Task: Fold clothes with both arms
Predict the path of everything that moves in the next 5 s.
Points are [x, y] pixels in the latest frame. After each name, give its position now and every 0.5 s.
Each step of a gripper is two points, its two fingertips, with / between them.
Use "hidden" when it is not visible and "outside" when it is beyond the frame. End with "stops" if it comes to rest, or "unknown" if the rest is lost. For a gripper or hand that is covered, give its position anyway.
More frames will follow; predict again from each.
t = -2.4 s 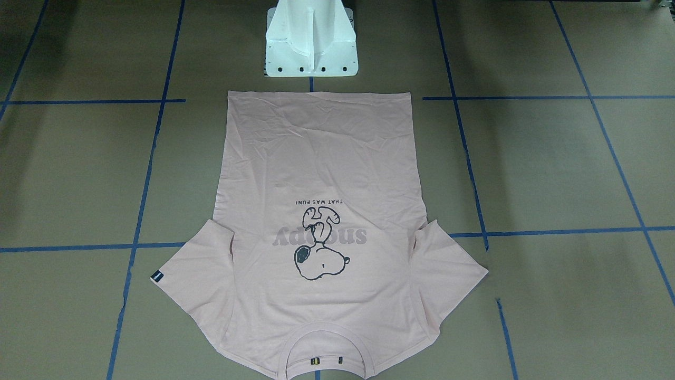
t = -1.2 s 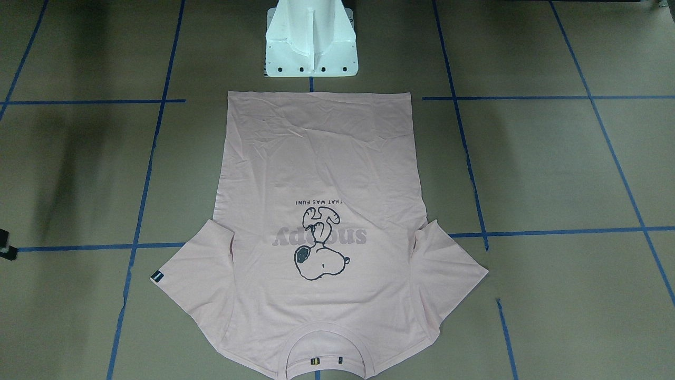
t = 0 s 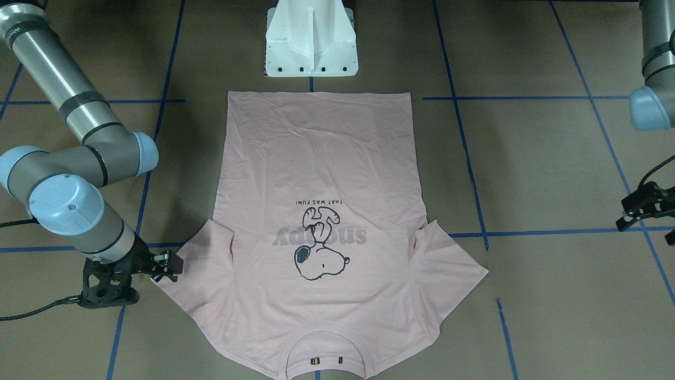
robot's left gripper: [666, 242]/[620, 228] [665, 242]/[619, 228] [665, 242]/[619, 228] [665, 242]/[619, 228] [665, 242]/[619, 228] [666, 241]/[620, 228] [666, 240]/[621, 227] [666, 241]/[620, 227] [661, 242]/[616, 228] [583, 250]/[542, 243] [517, 267]/[477, 269]
robot's right gripper: [175, 280]/[132, 284] [174, 278]/[135, 282] [173, 278]/[140, 281] [165, 280]/[156, 281] [171, 280]/[170, 280] [207, 265]/[206, 265] [254, 262]/[253, 262] [286, 278]/[284, 278] [304, 272]/[277, 279] [295, 244]/[251, 245] [228, 209]/[182, 209]

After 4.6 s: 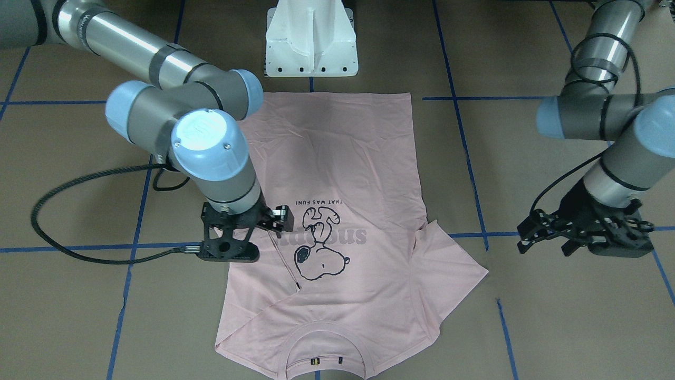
robot's left gripper: [565, 253]/[524, 249] [511, 269]/[472, 271] [500, 269]/[463, 271] [498, 270]/[463, 271] [484, 275]/[468, 275] [472, 276]/[472, 276] [436, 275]/[435, 275] [371, 274]/[370, 274] [361, 275]/[356, 276] [372, 248]/[340, 252] [407, 184]/[370, 184]
robot's right gripper: [282, 236]/[237, 235] [224, 207]/[178, 208] [221, 206]/[175, 207] [222, 205]/[176, 207] [223, 205]/[176, 207] [220, 207]/[174, 208] [219, 207]/[172, 209] [216, 208]/[169, 210] [214, 209]/[168, 209] [217, 189]/[172, 189] [239, 133]/[201, 131]

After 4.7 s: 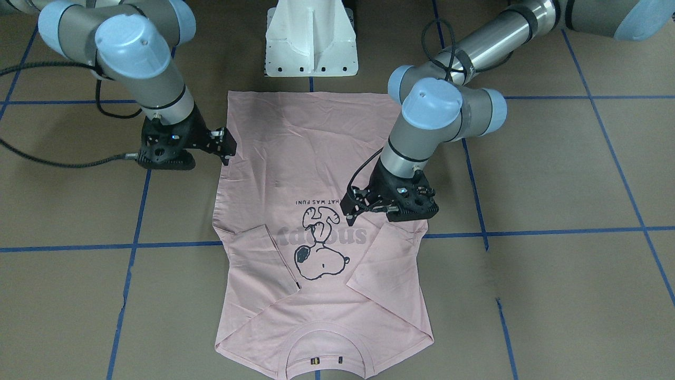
robot's left gripper: [386, 221]/[350, 225] [431, 156]/[393, 153] [446, 141]/[409, 136] [446, 139]/[408, 133] [445, 137]/[407, 132] [445, 138]/[407, 132] [444, 138]/[407, 132] [444, 138]/[406, 133] [443, 129]/[410, 132] [422, 104]/[394, 112] [423, 97]/[397, 107]
robot's right gripper: [226, 164]/[184, 163] [248, 117]/[213, 115] [247, 99]/[215, 96] [247, 96]/[216, 93] [248, 97]/[217, 94] [246, 99]/[216, 96] [237, 101]/[227, 100] [233, 99]/[233, 99] stops

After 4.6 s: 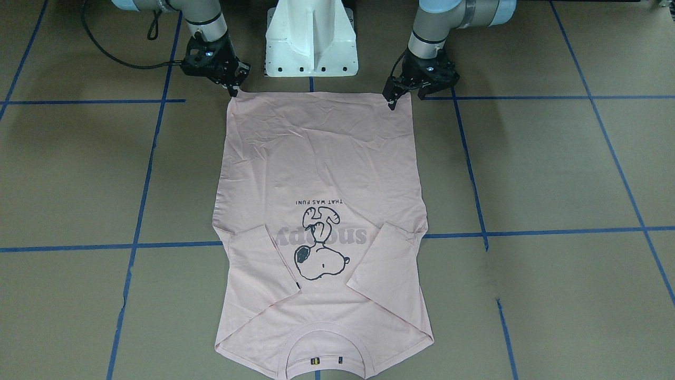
pink Snoopy T-shirt: [322, 235] [322, 235] [322, 235] [322, 229] [322, 207] [322, 186] [323, 176] [325, 190] [328, 205] [330, 213] [331, 217]
robot's left gripper: [419, 100]/[392, 109] [424, 97]/[398, 107] [421, 97]/[398, 105] [409, 101]/[403, 103] [405, 98]/[404, 98] [398, 68]/[397, 68] [399, 23]/[398, 23] [416, 54]/[415, 54] [425, 126]/[425, 126] [443, 190]/[443, 190] [460, 234]/[459, 234]
robot's right gripper: [235, 96]/[235, 96] [235, 96]/[235, 96] [235, 96]/[235, 96] [235, 97]/[235, 97] [235, 93]/[235, 93] [232, 67]/[232, 67] [217, 30]/[217, 30] [219, 71]/[219, 71] [223, 157]/[223, 157] [226, 220]/[226, 220] [226, 267]/[226, 267]

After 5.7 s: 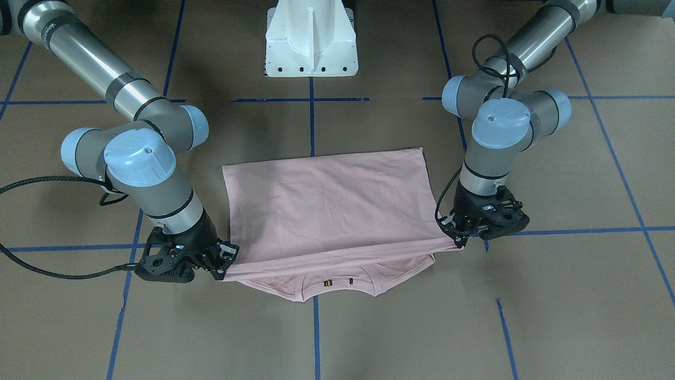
pink Snoopy T-shirt: [332, 223] [333, 223] [333, 223] [333, 223] [333, 223] [333, 223] [332, 222] [328, 220] [323, 217] [303, 196] [273, 164]
robot's left gripper: [459, 245]/[459, 245] [454, 245]/[453, 245] [460, 238]/[437, 244] [459, 226]/[422, 232] [451, 214]/[413, 220] [447, 211]/[410, 217] [446, 210]/[409, 216] [445, 210]/[408, 216] [444, 210]/[407, 215] [440, 208]/[402, 212] [428, 201]/[391, 205]
robot's right gripper: [222, 278]/[221, 278] [237, 268]/[236, 268] [245, 262]/[223, 262] [252, 217]/[215, 219] [251, 191]/[217, 189] [250, 182]/[215, 179] [247, 179]/[213, 175] [244, 177]/[222, 175] [231, 168]/[231, 168] [207, 135]/[207, 135] [202, 70]/[202, 70]

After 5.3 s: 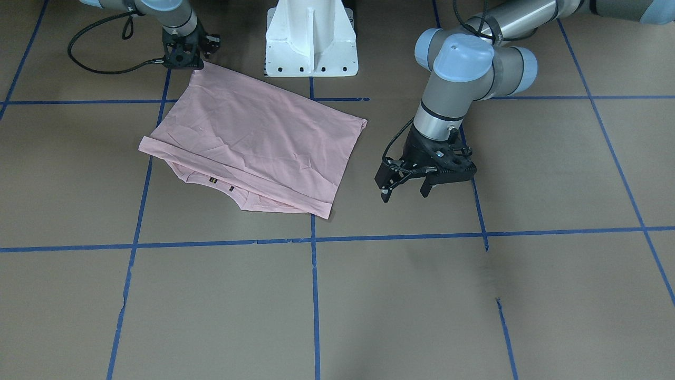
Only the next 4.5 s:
pink Snoopy T-shirt: [257, 147] [257, 147] [257, 147] [257, 147] [257, 147] [261, 150] [271, 157] [280, 170] [290, 189] [300, 208]
robot's left gripper: [421, 196]/[385, 200] [388, 151]/[356, 158] [364, 112]/[338, 125] [365, 113]/[341, 126] [366, 121]/[349, 130] [361, 126]/[360, 127] [373, 144]/[372, 145] [386, 201]/[385, 201] [384, 256]/[383, 256] [368, 292]/[367, 292]
robot's right gripper: [206, 57]/[202, 56] [231, 67]/[201, 63] [225, 81]/[191, 77] [223, 83]/[189, 80] [222, 82]/[188, 79] [223, 83]/[189, 79] [225, 83]/[191, 80] [223, 86]/[189, 82] [220, 90]/[187, 85] [220, 93]/[186, 89]

